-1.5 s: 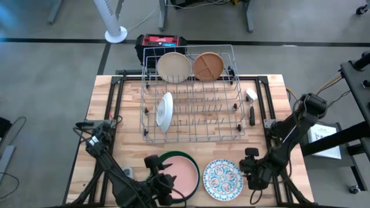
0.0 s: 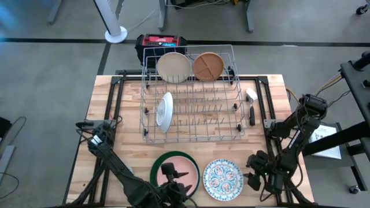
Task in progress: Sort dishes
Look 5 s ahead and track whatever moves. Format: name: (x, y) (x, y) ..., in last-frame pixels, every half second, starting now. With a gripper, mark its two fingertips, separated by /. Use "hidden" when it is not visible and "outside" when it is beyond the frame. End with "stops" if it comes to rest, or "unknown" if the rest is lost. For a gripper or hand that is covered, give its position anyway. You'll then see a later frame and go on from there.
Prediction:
blue floral patterned plate: (223, 180) (223, 180) (223, 180) (223, 180) (223, 180) (223, 180) (223, 180) (225, 182) (229, 182) (232, 180) (234, 178)
robot's left gripper: (189, 173)/(192, 184) (202, 177)/(205, 188) (210, 178)/(212, 188) (216, 187)/(216, 188) (217, 189)/(217, 189) (218, 187)/(218, 187) (218, 185)/(218, 185) (219, 182)/(219, 182) (219, 180)/(219, 180) (224, 171)/(224, 171) (223, 163)/(225, 171)
robot's right gripper: (244, 175)/(246, 167) (245, 176)/(249, 168) (244, 177)/(247, 170) (242, 173)/(246, 167) (241, 174)/(243, 167) (238, 176)/(240, 169) (237, 175)/(239, 169) (237, 170)/(237, 169) (237, 166)/(237, 166) (240, 161)/(240, 161) (241, 159)/(241, 159)

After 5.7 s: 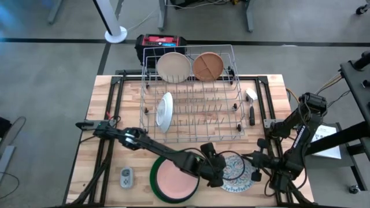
blue floral patterned plate: (236, 174) (234, 171) (231, 169) (231, 167) (226, 160) (217, 147) (208, 133) (199, 117) (197, 107) (197, 104) (197, 103)
robot's left gripper: (220, 155)/(224, 166) (221, 157)/(225, 168) (223, 160)/(224, 163) (222, 160)/(222, 161) (220, 162)/(221, 163) (207, 154)/(208, 155) (194, 133)/(195, 134) (186, 115)/(187, 116) (184, 108)/(185, 109) (184, 102)/(185, 103) (184, 101)/(185, 102)
robot's right gripper: (242, 155)/(242, 155) (239, 157)/(239, 157) (239, 157)/(239, 156) (240, 160)/(240, 158) (243, 165)/(243, 158) (247, 160)/(248, 151) (243, 137)/(245, 130) (236, 116)/(237, 108) (226, 107)/(226, 98) (221, 97)/(222, 88) (211, 93)/(211, 84)

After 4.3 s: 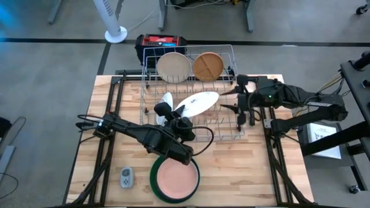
blue floral patterned plate: (197, 105) (197, 103) (196, 102) (196, 100) (196, 96) (197, 94) (197, 98) (197, 102) (195, 105) (192, 106) (190, 108)
robot's left gripper: (184, 104)/(185, 106) (184, 100)/(185, 101) (184, 101)/(185, 102) (184, 100)/(186, 103) (181, 99)/(187, 107) (181, 106)/(186, 115) (180, 121)/(183, 132) (174, 120)/(177, 130) (167, 117)/(171, 126) (165, 113)/(170, 122) (161, 108)/(166, 118)
robot's right gripper: (220, 104)/(220, 95) (217, 95)/(217, 86) (207, 93)/(207, 86) (206, 92)/(206, 91) (207, 88)/(207, 88) (210, 84)/(210, 84) (208, 93)/(208, 93) (207, 100)/(207, 100) (201, 102)/(201, 102) (197, 103)/(197, 103) (195, 106)/(195, 106)

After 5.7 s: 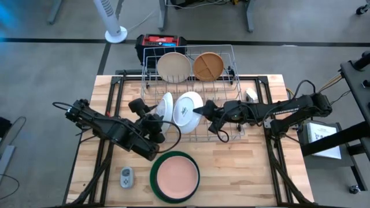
blue floral patterned plate: (188, 113) (187, 115) (186, 116) (184, 117) (183, 117) (182, 117) (181, 115) (181, 114) (185, 113) (197, 113) (214, 113)
robot's left gripper: (157, 105)/(163, 115) (157, 105)/(163, 115) (157, 106)/(163, 115) (158, 107)/(163, 116) (158, 109)/(164, 118) (158, 110)/(164, 119) (158, 111)/(164, 120) (158, 110)/(164, 119) (157, 110)/(163, 119) (156, 113)/(162, 123) (156, 116)/(161, 125)
robot's right gripper: (194, 111)/(194, 111) (193, 113)/(193, 113) (191, 113)/(191, 113) (189, 114)/(189, 114) (187, 114)/(187, 114) (186, 114)/(186, 114) (186, 112)/(186, 112) (186, 110)/(186, 110) (189, 108)/(189, 108) (198, 104)/(198, 104) (219, 102)/(219, 102)

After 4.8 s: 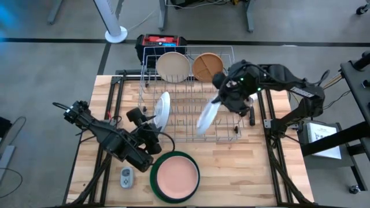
blue floral patterned plate: (209, 114) (221, 112) (217, 108) (219, 108) (218, 109) (215, 110) (214, 110) stops
robot's right gripper: (213, 103)/(213, 103) (222, 103)/(222, 103) (219, 98)/(219, 98) (220, 99)/(220, 99) (218, 100)/(218, 100) (215, 99)/(215, 99) (212, 101)/(212, 101) (212, 101)/(212, 101) (212, 103)/(212, 103) stops

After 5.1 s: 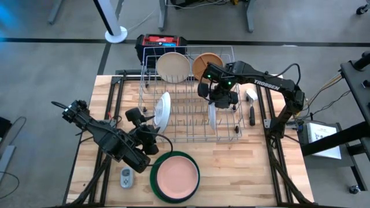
robot's left gripper: (155, 116)/(160, 126) (155, 116)/(160, 126) (155, 116)/(160, 126) (155, 116)/(160, 126) (155, 116)/(160, 126) (155, 116)/(160, 126) (155, 116)/(160, 126) (155, 116)/(160, 126) (155, 116)/(160, 127) (156, 124)/(160, 134) (162, 147)/(164, 158)
robot's right gripper: (210, 104)/(210, 104) (211, 104)/(209, 104) (211, 105)/(209, 104) (210, 104)/(207, 103) (209, 104)/(204, 101) (209, 104)/(204, 101) (210, 104)/(206, 102) (214, 104)/(209, 101) (218, 98)/(214, 95) (221, 92)/(221, 88) (223, 124)/(223, 122)

